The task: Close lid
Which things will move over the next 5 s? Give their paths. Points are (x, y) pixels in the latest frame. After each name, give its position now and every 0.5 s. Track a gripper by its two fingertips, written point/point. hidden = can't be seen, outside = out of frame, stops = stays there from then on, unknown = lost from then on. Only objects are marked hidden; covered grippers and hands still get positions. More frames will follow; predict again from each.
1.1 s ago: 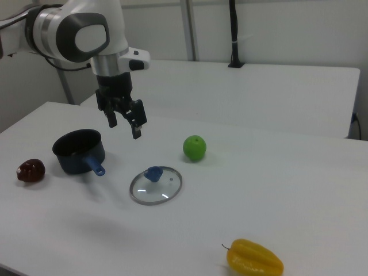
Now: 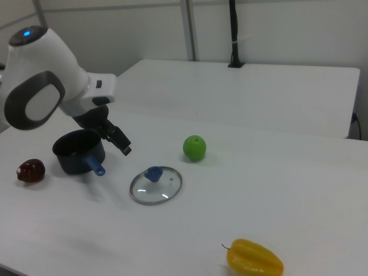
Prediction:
glass lid with blue knob: (156, 185) (156, 185) (156, 185) (156, 185) (156, 185) (156, 185) (155, 185) (154, 184) (153, 177) (152, 159) (152, 140)
gripper: (128, 152)/(108, 138) (136, 154)/(116, 139) (152, 165)/(132, 153) (162, 175)/(142, 165) (167, 177)/(145, 169) (166, 178)/(145, 170) (165, 174)/(146, 167) (163, 176)/(143, 170) (160, 175)/(146, 171) (162, 157)/(148, 152) (161, 131)/(147, 125)

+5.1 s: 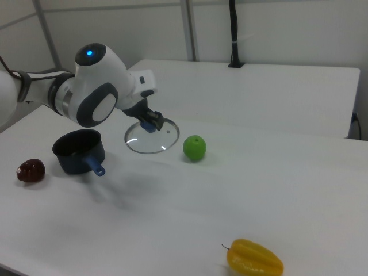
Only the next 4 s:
glass lid with blue knob: (152, 135) (114, 123) (100, 123) (90, 125) (82, 129) (79, 135) (76, 141) stops
gripper: (160, 129)/(146, 123) (121, 115)/(107, 109) (102, 113)/(89, 110) (96, 116)/(83, 114) (85, 121)/(72, 119) (84, 129)/(71, 127) (81, 133)/(68, 132) (81, 137)/(65, 134) (84, 129)/(64, 124)

